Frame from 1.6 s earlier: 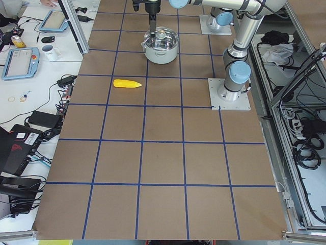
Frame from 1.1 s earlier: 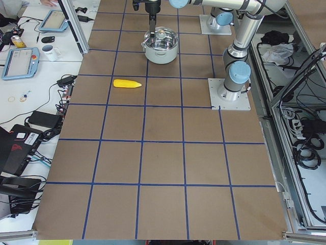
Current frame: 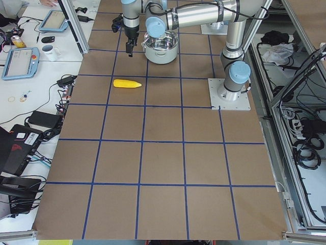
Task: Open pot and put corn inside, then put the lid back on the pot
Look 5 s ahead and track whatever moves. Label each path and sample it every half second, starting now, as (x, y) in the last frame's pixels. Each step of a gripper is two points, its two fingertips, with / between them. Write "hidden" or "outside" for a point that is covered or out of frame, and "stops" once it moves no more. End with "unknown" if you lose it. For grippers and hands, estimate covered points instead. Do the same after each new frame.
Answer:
yellow corn cob: (127, 84) (127, 84) (127, 84) (127, 84) (126, 84) (126, 85) (127, 79) (129, 64) (138, 52) (150, 41) (159, 34)
glass pot lid: (161, 38) (161, 38) (161, 38) (161, 37) (157, 29) (154, 21) (151, 12) (148, 3) stops
left gripper: (130, 57)/(132, 46) (130, 68)/(132, 57) (130, 78)/(131, 69) (130, 88)/(130, 80) (130, 88)/(130, 81) (130, 88)/(130, 82) (131, 82)/(131, 77) (134, 67)/(134, 62) (143, 55)/(143, 50) (155, 43)/(155, 38) (164, 36)/(164, 31)
right gripper: outside outside outside (160, 36)/(160, 31) (156, 28)/(156, 23) (152, 19)/(152, 15) (150, 13)/(150, 11) outside outside outside outside

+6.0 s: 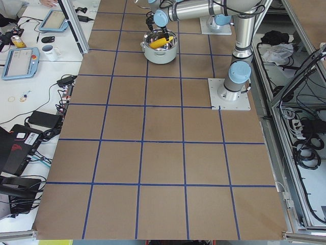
glass pot lid: (148, 1) (148, 1) (151, 7) (155, 18) (159, 30) (160, 35) stops
left gripper: (168, 42)/(167, 38) (163, 38)/(163, 33) (158, 37)/(158, 32) (152, 39)/(153, 32) (147, 40)/(148, 33) (147, 41)/(147, 35) (150, 43)/(150, 37) stops

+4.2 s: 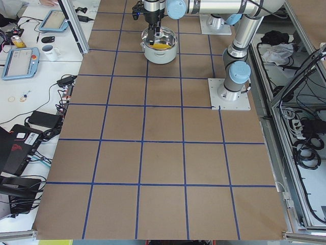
right gripper: (158, 35)/(158, 32) (158, 35)/(158, 32) (158, 35)/(158, 32) (159, 36)/(159, 32) (159, 36)/(159, 33) (159, 36)/(159, 32) (159, 36)/(159, 30) (157, 29)/(157, 23) (156, 21)/(156, 16) outside outside

